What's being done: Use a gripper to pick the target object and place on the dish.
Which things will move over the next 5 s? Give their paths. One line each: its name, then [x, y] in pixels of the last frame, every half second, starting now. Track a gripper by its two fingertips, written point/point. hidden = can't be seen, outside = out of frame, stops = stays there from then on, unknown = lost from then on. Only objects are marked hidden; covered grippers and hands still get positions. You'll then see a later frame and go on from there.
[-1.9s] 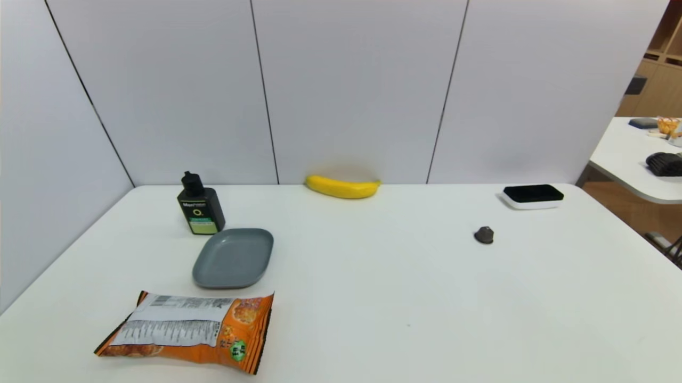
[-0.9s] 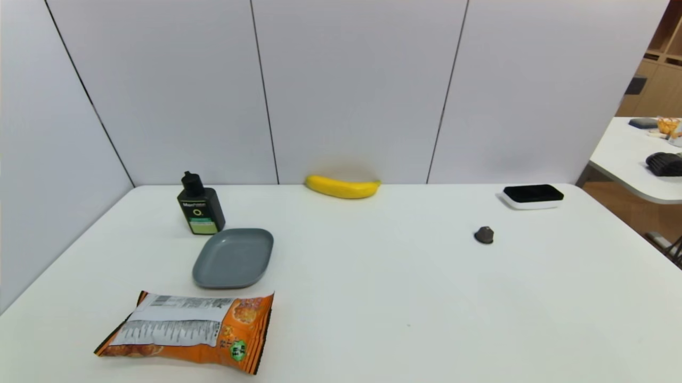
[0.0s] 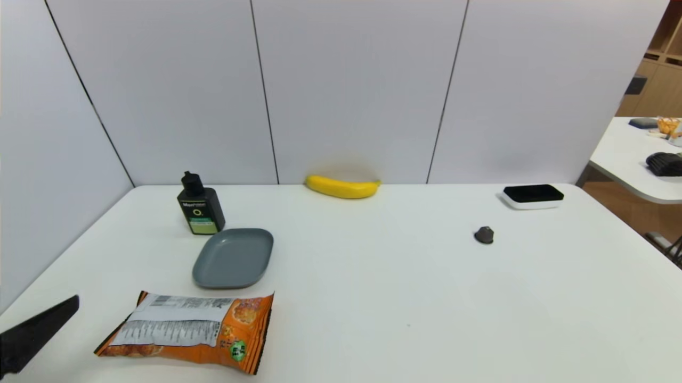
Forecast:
robot's left gripper: outside/[73, 298] [103, 229]/[166, 241] [154, 221]/[206, 227] [167, 210]/[216, 214] [182, 202]/[227, 205] [184, 199]/[228, 202] [177, 198]/[222, 201] [178, 198]/[222, 200] [180, 195]/[224, 197] [189, 195]/[217, 197] [186, 191]/[215, 193]

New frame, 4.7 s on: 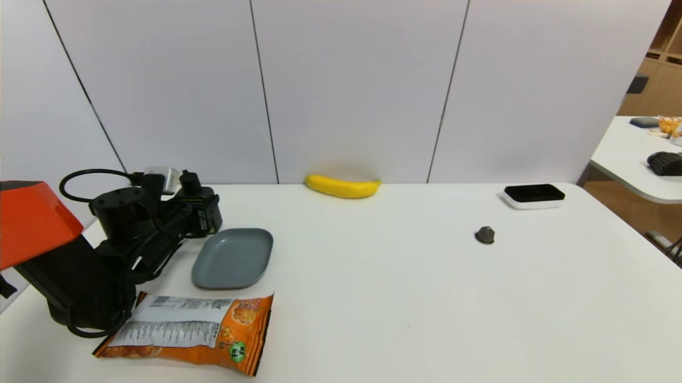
black bottle with green label: [198, 205] [207, 210] [216, 214] [225, 222] [231, 234] [232, 236] stops
robot's left gripper: [189, 195]/[217, 197] [182, 183]/[211, 185] [189, 185]/[218, 188] [219, 206]/[248, 214] [224, 222]/[253, 230] [225, 220]/[254, 228] [218, 220]/[257, 231] [167, 218]/[219, 233] [41, 247]/[109, 267] outside/[37, 349] outside

